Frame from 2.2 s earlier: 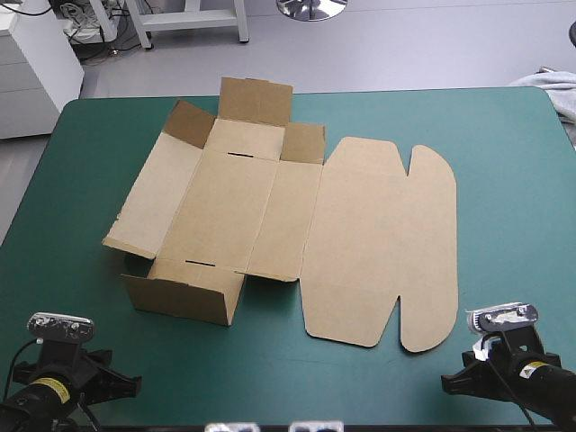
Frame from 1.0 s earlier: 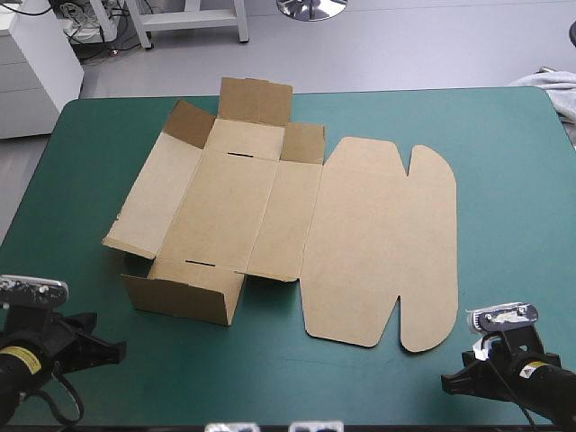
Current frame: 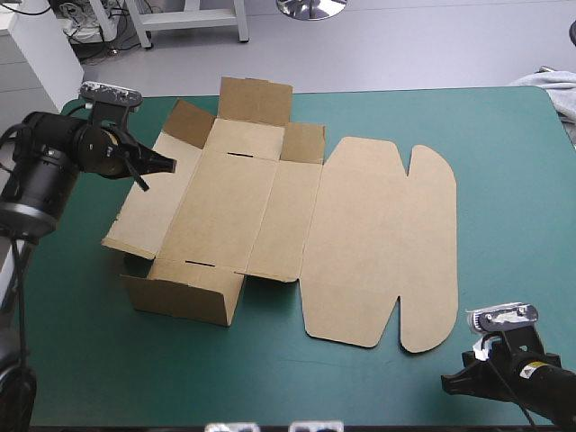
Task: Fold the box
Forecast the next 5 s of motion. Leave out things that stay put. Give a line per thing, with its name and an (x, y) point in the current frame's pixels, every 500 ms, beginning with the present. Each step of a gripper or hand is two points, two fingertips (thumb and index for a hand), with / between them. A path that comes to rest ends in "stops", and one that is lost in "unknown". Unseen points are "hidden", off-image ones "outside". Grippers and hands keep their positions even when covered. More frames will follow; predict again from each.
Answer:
brown cardboard box: (293, 216) (293, 216) (293, 216) (293, 216) (293, 216) (295, 216) (290, 222) (291, 232) (304, 251) (319, 272) (339, 285)
left gripper: (118, 149)/(123, 151) (105, 162)/(108, 165) (79, 187)/(80, 193) (112, 194)/(106, 199) (146, 201)/(132, 205) (170, 207)/(163, 210) (167, 203)/(162, 205) (169, 190)/(164, 190) (198, 166)/(194, 162) (236, 163)/(233, 157) (268, 185)/(266, 179)
right gripper: (464, 355)/(469, 353) (464, 355)/(469, 353) (464, 355)/(469, 353) (464, 355)/(469, 353) (464, 355)/(469, 353) (464, 355)/(469, 353) (464, 355)/(469, 353) (464, 355)/(469, 353) (464, 355)/(469, 353) (466, 347)/(471, 345) (472, 332)/(477, 329)

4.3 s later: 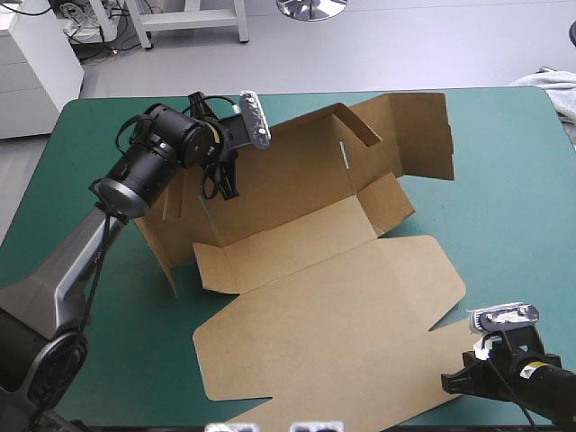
brown cardboard box: (311, 266) (330, 279) (349, 292) (364, 303) (363, 303) (363, 303) (361, 304) (351, 304) (348, 302) (345, 302) (342, 302)
left gripper: (221, 153)/(218, 147) (254, 175)/(251, 169) (286, 197)/(285, 191) (310, 215)/(310, 209) (309, 216)/(309, 211) (309, 217)/(309, 212) (307, 217)/(307, 212) (303, 217)/(303, 212) (305, 213)/(304, 207) (308, 215)/(308, 209) (311, 217)/(311, 212)
right gripper: (464, 355)/(469, 353) (469, 339)/(474, 336) (475, 323)/(480, 320) (482, 290)/(486, 287) (492, 200)/(497, 197) (477, 165)/(480, 162) (482, 182)/(485, 178) (465, 193)/(468, 190) (477, 198)/(481, 194) (466, 221)/(470, 216) (454, 243)/(459, 237)

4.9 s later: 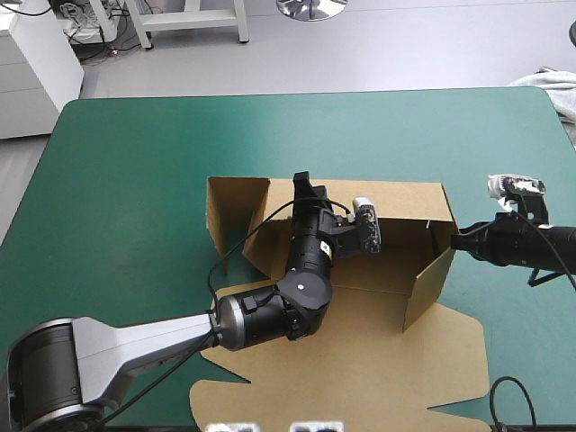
brown cardboard box: (342, 302) (341, 302) (341, 302) (340, 302) (340, 301) (341, 300) (341, 298) (342, 294) (343, 290) (337, 294) (328, 299)
left gripper: (311, 217)/(311, 212) (312, 217)/(312, 212) (314, 217)/(314, 212) (315, 216)/(315, 211) (318, 214)/(318, 208) (324, 209)/(324, 202) (335, 207)/(336, 188) (344, 214)/(347, 177) (356, 232)/(363, 192) (278, 206)/(285, 180) (169, 164)/(175, 156)
right gripper: (455, 242)/(459, 236) (448, 251)/(459, 242) (442, 260)/(458, 249) (436, 258)/(457, 246) (432, 239)/(455, 231) (436, 226)/(459, 225) (436, 222)/(457, 222) (442, 219)/(459, 219) (446, 217)/(462, 218) (436, 219)/(451, 220) (421, 221)/(435, 222)

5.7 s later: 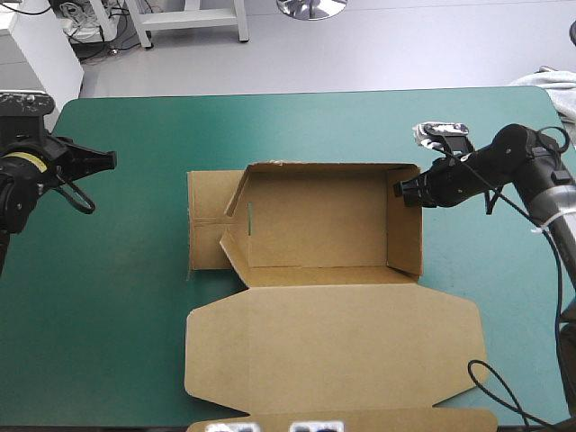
brown cardboard box: (326, 299) (331, 299) (334, 307) (334, 307) (334, 307) (332, 307) (330, 308) (328, 295) (326, 273) (320, 253) (307, 238)
left gripper: (62, 155)/(68, 157) (75, 179)/(80, 182) (85, 179)/(89, 181) (87, 182)/(92, 184) (92, 187)/(96, 190) (93, 189)/(98, 192) (95, 192)/(99, 194) (93, 185)/(97, 189) (89, 173)/(91, 177) (95, 159)/(97, 164) (136, 145)/(137, 151)
right gripper: (405, 200)/(420, 201) (398, 196)/(412, 197) (393, 207)/(409, 208) (406, 175)/(420, 176) (418, 157)/(431, 159) (405, 189)/(422, 188) (392, 222)/(412, 218) (392, 221)/(413, 217) (402, 194)/(422, 193) (411, 171)/(429, 171) (415, 159)/(432, 159)

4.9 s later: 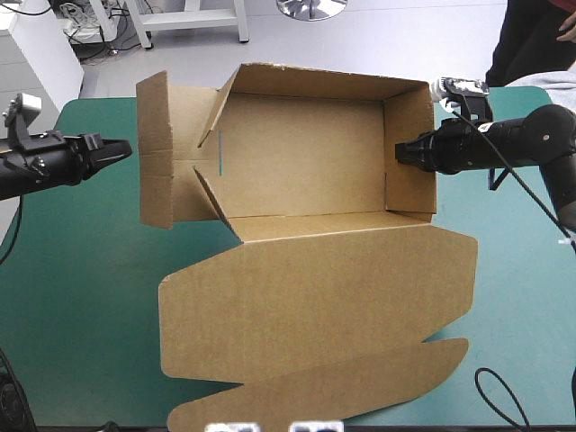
brown cardboard box: (307, 239) (310, 234) (308, 234) (287, 241) (280, 243) (280, 244) (279, 250) (267, 267) (270, 270) (294, 291) (298, 309)
left gripper: (129, 145)/(131, 151) (161, 144)/(162, 150) (170, 141)/(171, 148) (170, 142)/(171, 148) (177, 145)/(178, 152) (184, 156)/(185, 162) (195, 163)/(196, 170) (183, 185)/(180, 191) (176, 197)/(161, 200) (205, 220)/(185, 219) (218, 243)/(200, 239)
right gripper: (415, 160)/(432, 160) (417, 153)/(434, 153) (408, 152)/(425, 152) (377, 153)/(394, 153) (364, 151)/(381, 151) (362, 152)/(379, 152) (359, 157)/(377, 157) (337, 170)/(354, 169) (335, 172)/(352, 171) (360, 201)/(376, 198) (365, 232)/(379, 228)
hand on the left: outside (434, 8)/(431, 13) (406, 6)/(402, 10) (378, 23)/(371, 27) (334, 22)/(328, 26) outside outside outside outside outside outside
hand on the right: (560, 29)/(557, 39) (534, 57)/(531, 65) (496, 67)/(496, 74) (476, 70)/(478, 76) (398, 62)/(402, 69) (237, 49)/(243, 57) (93, 61)/(89, 69) (65, 66)/(64, 78) (3, 79)/(2, 92) outside outside

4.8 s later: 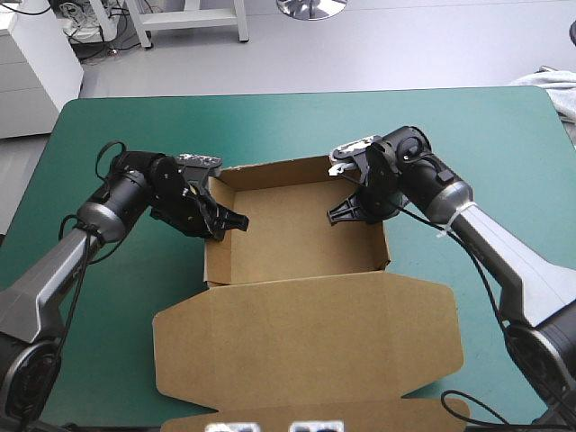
brown cardboard box: (303, 304) (291, 316) (289, 315) (287, 314) (294, 314) (298, 313) stops
left gripper: (220, 238)/(200, 235) (215, 249)/(200, 245) (217, 246)/(204, 243) (221, 244)/(208, 241) (240, 249)/(198, 239) (244, 249)/(194, 237) (247, 235)/(195, 224) (197, 198)/(148, 187) (147, 161)/(100, 151) (125, 246)/(80, 238) (109, 356)/(66, 353)
right gripper: (367, 222)/(382, 219) (361, 245)/(375, 241) (362, 248)/(375, 243) (364, 250)/(377, 244) (357, 241)/(389, 232) (359, 235)/(393, 225) (358, 216)/(392, 205) (367, 187)/(403, 179) (376, 158)/(414, 154) (372, 185)/(406, 183) (364, 225)/(393, 223)

